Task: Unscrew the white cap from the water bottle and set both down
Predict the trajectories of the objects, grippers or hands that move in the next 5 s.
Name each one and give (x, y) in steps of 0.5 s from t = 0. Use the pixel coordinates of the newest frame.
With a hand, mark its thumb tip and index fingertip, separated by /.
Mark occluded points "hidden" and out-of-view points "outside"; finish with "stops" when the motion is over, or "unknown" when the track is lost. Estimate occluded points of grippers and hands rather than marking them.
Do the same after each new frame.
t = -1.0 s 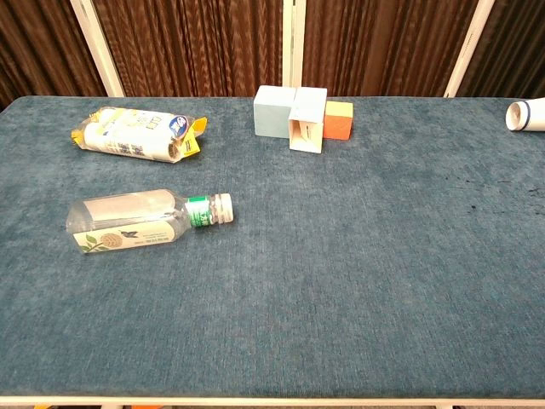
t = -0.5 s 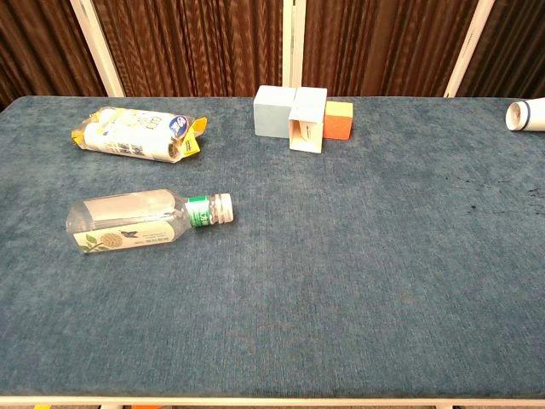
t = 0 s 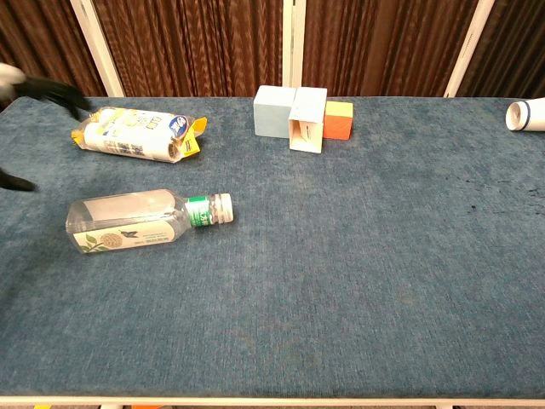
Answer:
clear plastic bottle with green label: (143, 220) (143, 220) (143, 220) (162, 210) (228, 176) (250, 156) (257, 155) (256, 158) (257, 155) stops
white bottle cap: (226, 208) (226, 208) (226, 208) (250, 189) (334, 124) (356, 94) (367, 95) (368, 99) (369, 93) (367, 86) (366, 90)
left robot hand: (35, 187)/(90, 107) (118, 250)/(168, 182) (123, 255)/(154, 192) (146, 239)/(173, 181) (209, 221)/(232, 140) (230, 204)/(250, 120) (235, 205)/(256, 118) (234, 207)/(255, 121) (236, 205)/(256, 118) stops
right robot hand: outside outside outside outside (486, 96)/(427, 51) (424, 111)/(368, 72) (418, 117)/(364, 77) (410, 119)/(354, 81) (411, 108)/(352, 72) (415, 109)/(362, 71) (414, 108)/(356, 71)

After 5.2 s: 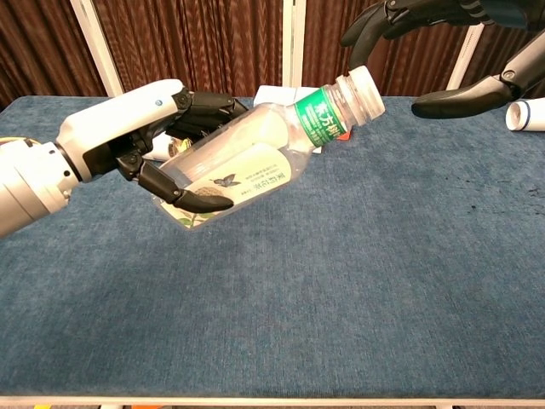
clear plastic bottle with green label: (254, 153) (253, 152) (252, 150) (252, 147) (254, 141) (255, 138) (254, 137) (245, 144) (211, 179) (182, 207) (178, 212)
white bottle cap: (366, 92) (365, 90) (365, 87) (365, 79) (367, 65) (366, 59) (365, 53) (376, 39) (418, 55) (428, 139) (392, 193)
left robot hand: (232, 204)/(253, 117) (232, 202)/(252, 116) (231, 200)/(251, 113) (231, 198)/(250, 110) (233, 192)/(250, 104) (235, 189)/(250, 101) (234, 188)/(249, 102) (225, 193)/(242, 109) (194, 213)/(217, 145) (155, 225)/(187, 172) (95, 191)/(125, 116)
right robot hand: (412, 107)/(353, 72) (416, 105)/(359, 66) (417, 110)/(363, 70) (413, 96)/(359, 59) (400, 86)/(350, 44) (387, 83)/(346, 40) (379, 76)/(348, 39) (389, 63)/(359, 27) (430, 76)/(403, 34) (440, 154)/(414, 128) (405, 201)/(380, 181)

